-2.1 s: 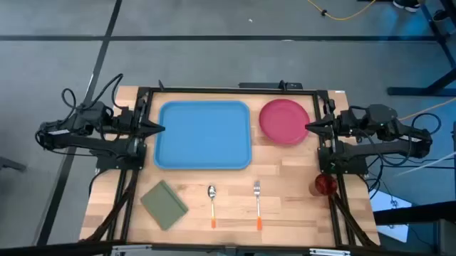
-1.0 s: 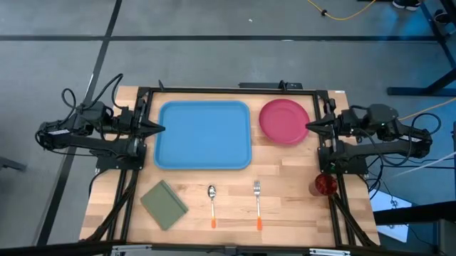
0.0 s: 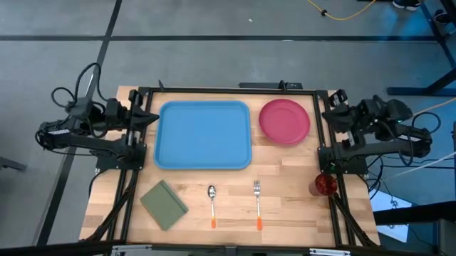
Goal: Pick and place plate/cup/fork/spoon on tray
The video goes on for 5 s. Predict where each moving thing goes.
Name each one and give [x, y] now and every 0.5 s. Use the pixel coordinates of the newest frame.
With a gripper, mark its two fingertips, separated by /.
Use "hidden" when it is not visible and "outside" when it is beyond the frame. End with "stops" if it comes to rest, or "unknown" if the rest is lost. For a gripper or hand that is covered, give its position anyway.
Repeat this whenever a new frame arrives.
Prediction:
robot's left gripper: [161, 118]/[161, 118] [167, 127]/[167, 127] [167, 128]/[167, 128] [167, 126]/[167, 126] [169, 129]/[169, 129] stops
robot's right gripper: [321, 115]/[321, 114] [304, 129]/[304, 128] [309, 172]/[308, 171] [287, 150]/[287, 149] [275, 131]/[276, 130] [263, 129]/[263, 128] [265, 130]/[265, 129] [268, 133]/[270, 132] [265, 137]/[269, 134] [265, 139]/[269, 136] [267, 135]/[267, 135]

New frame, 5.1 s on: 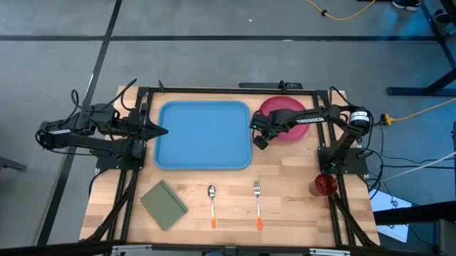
pink plate: [284, 119] [242, 107] [211, 127] [204, 133] stops
robot's right gripper: [267, 135]/[267, 135] [236, 131]/[236, 131] [211, 149]/[211, 149] [204, 155]/[204, 153] [201, 156]/[202, 151] [228, 159]/[229, 154] [263, 169]/[266, 165] [293, 180]/[298, 177] [310, 185]/[315, 184] [315, 188]/[321, 187] [314, 189]/[320, 188]

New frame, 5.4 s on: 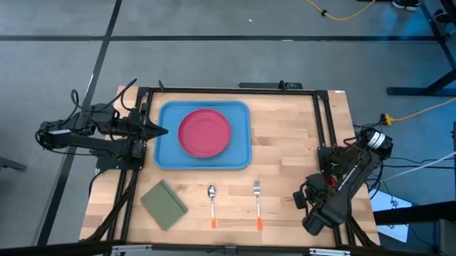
translucent red cup: [324, 184] [307, 165] [290, 147] [276, 132] hidden hidden [239, 113] stops
robot's right gripper: [313, 188]/[318, 187] [311, 182]/[311, 182] [284, 160]/[284, 160] [259, 135]/[259, 135] [239, 119]/[239, 119] [237, 120]/[237, 119] [237, 118]/[238, 115] [241, 130]/[242, 128] [250, 165]/[252, 164] [254, 195]/[258, 194] [255, 201]/[260, 201]

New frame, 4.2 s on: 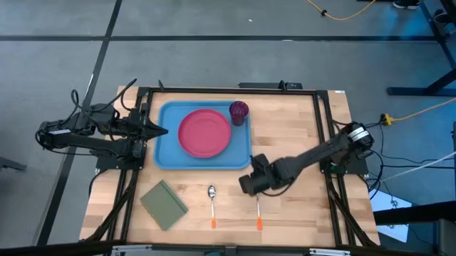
fork with orange handle: [258, 205] [258, 205] [258, 205] [258, 204] [252, 183] [243, 154] [237, 145] [239, 148] [238, 145] [235, 143] [231, 143]
robot's right gripper: [254, 177]/[256, 176] [253, 199]/[258, 198] [256, 202]/[260, 201] [254, 199]/[256, 199] [248, 185]/[248, 185] [240, 155]/[241, 155] [233, 143]/[233, 143] [238, 145]/[238, 145] [236, 143]/[237, 143] [234, 139]/[235, 139] [229, 141]/[229, 141]

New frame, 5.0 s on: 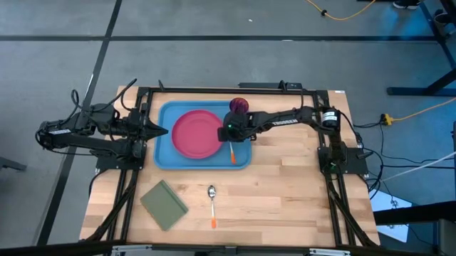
robot's right gripper: [229, 141]/[229, 141] [230, 142]/[230, 142] [232, 142]/[234, 142] [230, 136]/[233, 135] [228, 168]/[230, 165] [226, 185]/[227, 182] [231, 188]/[231, 185] [240, 193]/[240, 190] [259, 179]/[259, 176] [264, 170]/[264, 167] [270, 158]/[270, 155]

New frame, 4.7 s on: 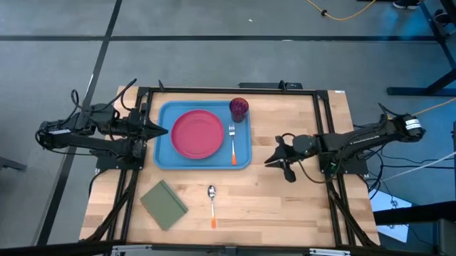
robot's left gripper: [169, 132]/[169, 132] [169, 132]/[169, 132] [169, 132]/[169, 132] [169, 132]/[169, 132] [169, 132]/[169, 132] [169, 132]/[169, 132] [169, 132]/[169, 132] [166, 121]/[166, 121] [181, 126]/[181, 126] [203, 155]/[203, 155] [208, 175]/[208, 175]
robot's right gripper: [265, 166]/[264, 164] [273, 157]/[273, 155] [281, 156]/[280, 153] stops

